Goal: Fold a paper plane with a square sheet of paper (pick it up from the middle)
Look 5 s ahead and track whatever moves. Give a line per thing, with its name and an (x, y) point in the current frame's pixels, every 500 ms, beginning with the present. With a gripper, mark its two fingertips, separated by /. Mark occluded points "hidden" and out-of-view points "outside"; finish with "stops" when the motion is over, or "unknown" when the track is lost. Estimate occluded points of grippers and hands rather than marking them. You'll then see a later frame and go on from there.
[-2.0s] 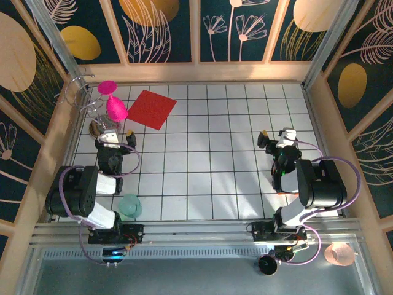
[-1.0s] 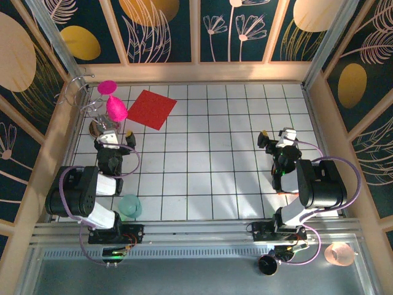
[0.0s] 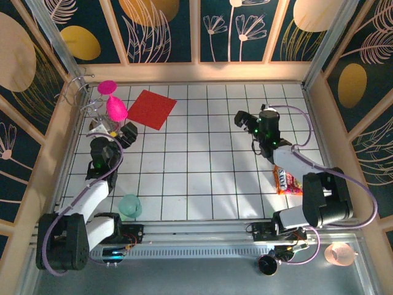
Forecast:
red square paper sheet: (151, 109) (151, 109) (151, 109) (151, 109) (156, 113) (168, 122) (184, 141) (184, 141) (184, 141) (187, 144) (194, 149)
robot's left gripper: (115, 132)/(130, 123) (151, 118)/(168, 112) (156, 114)/(174, 108) (156, 116)/(170, 113) (158, 119)/(171, 116) (168, 133)/(180, 130) (183, 153)/(194, 153) (161, 139)/(177, 134) (155, 143)/(173, 137) (156, 144)/(173, 137) (162, 143)/(178, 136)
robot's right gripper: (240, 114)/(257, 122) (229, 118)/(242, 127) (228, 117)/(241, 126) (229, 117)/(241, 127) (228, 118)/(240, 127) (228, 120)/(241, 129) (227, 121)/(238, 128) (190, 122)/(200, 124) (183, 121)/(193, 123) (184, 124)/(192, 125) (198, 132)/(207, 135)

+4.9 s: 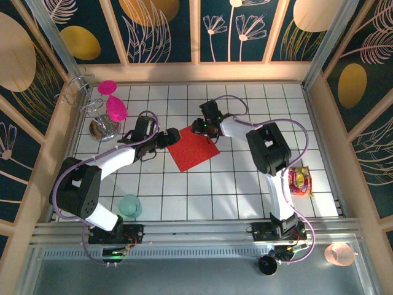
red square paper sheet: (192, 147) (200, 159) (200, 159) (200, 159) (199, 159) (198, 157) (196, 156) (195, 156) (196, 152) (199, 144) (202, 136)
robot's left gripper: (161, 143)/(177, 136) (174, 148)/(188, 141) (186, 155)/(200, 149) (188, 157)/(202, 151) (188, 159)/(202, 153) (188, 159)/(202, 152) (188, 159)/(201, 152) (188, 159)/(197, 155) (190, 141)/(194, 139) (200, 131)/(202, 129) (201, 133)/(203, 131)
robot's right gripper: (195, 130)/(203, 132) (212, 145)/(219, 151) (212, 145)/(218, 148) (214, 152)/(219, 154) (214, 154)/(219, 157) (210, 154)/(215, 156) (205, 152)/(209, 154) (206, 152)/(210, 154) (219, 131)/(224, 136) (213, 126)/(217, 130) (212, 128)/(214, 131)

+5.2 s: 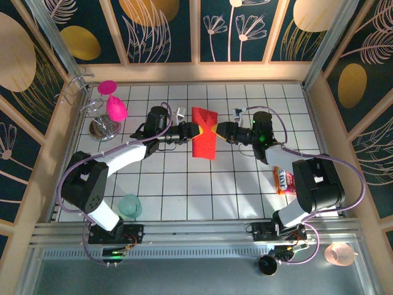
red square paper sheet: (203, 133) (203, 135) (202, 136) (204, 135) (206, 138) (201, 150) (200, 155) stops
robot's left gripper: (199, 133)/(202, 131) (198, 135)/(201, 133) (198, 136)/(201, 134) (191, 138)/(198, 133) (175, 135)/(187, 127) (174, 145)/(186, 136) (178, 154)/(189, 147) (187, 157)/(196, 152) (189, 157)/(196, 154) (187, 159)/(193, 156) (188, 159)/(192, 158)
robot's right gripper: (212, 129)/(214, 131) (213, 134)/(214, 135) (211, 137)/(211, 138) (213, 135)/(213, 135) (210, 122)/(210, 122) (203, 143)/(203, 143) (206, 151)/(206, 151) (207, 153)/(207, 153) (207, 153)/(207, 153) (212, 148)/(214, 149) (219, 141)/(221, 143)

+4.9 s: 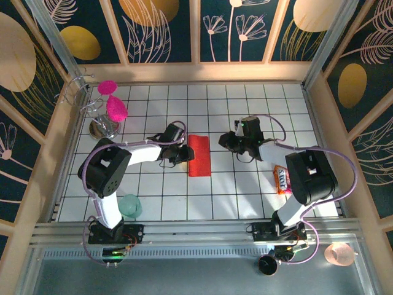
robot's left gripper: (188, 159)/(192, 158) (188, 159)/(192, 158) (187, 159)/(192, 158) (187, 159)/(192, 158) (187, 159)/(192, 158) (187, 159)/(192, 158) (188, 159)/(192, 158) (188, 159)/(192, 158) (184, 145)/(189, 144) (200, 150)/(201, 150) (198, 156)/(198, 156)
robot's right gripper: (219, 141)/(221, 142) (219, 144)/(221, 145) (217, 146)/(219, 147) (216, 147)/(218, 148) (214, 147)/(216, 148) (208, 148)/(210, 149) (202, 151)/(203, 152) (204, 154)/(204, 154) stops

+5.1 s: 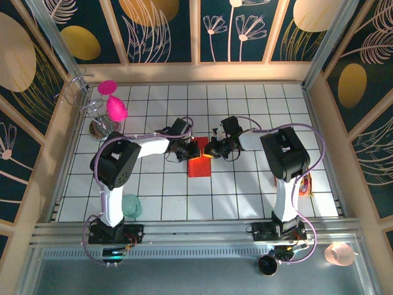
robot's left gripper: (198, 156)/(198, 156) (184, 160)/(185, 159) (194, 150)/(195, 150) (195, 153)/(196, 153) (183, 148)/(183, 147) (196, 149)/(197, 149) (182, 144)/(183, 144) (196, 142)/(197, 142) (183, 137)/(183, 136) (195, 135)/(195, 134) (188, 138)/(189, 138)

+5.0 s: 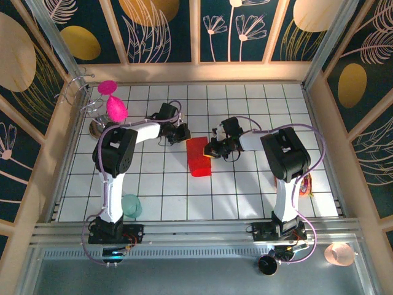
robot's left gripper: (188, 138)/(189, 137) (188, 140)/(189, 140) (196, 161)/(197, 160) (195, 162)/(196, 162) (188, 169)/(189, 169) (192, 162)/(192, 162) (194, 171)/(194, 171) (190, 176)/(190, 176) (189, 156)/(191, 156) (195, 148)/(198, 147) (193, 150)/(197, 149)
robot's right gripper: (205, 157)/(205, 157) (205, 157)/(205, 157) (205, 157)/(205, 157) (205, 157)/(205, 157) (205, 157)/(205, 157) (205, 157)/(205, 157) (205, 157)/(205, 157) (205, 156)/(205, 157) (204, 143)/(206, 144) (213, 148)/(218, 152) (211, 156)/(216, 161)

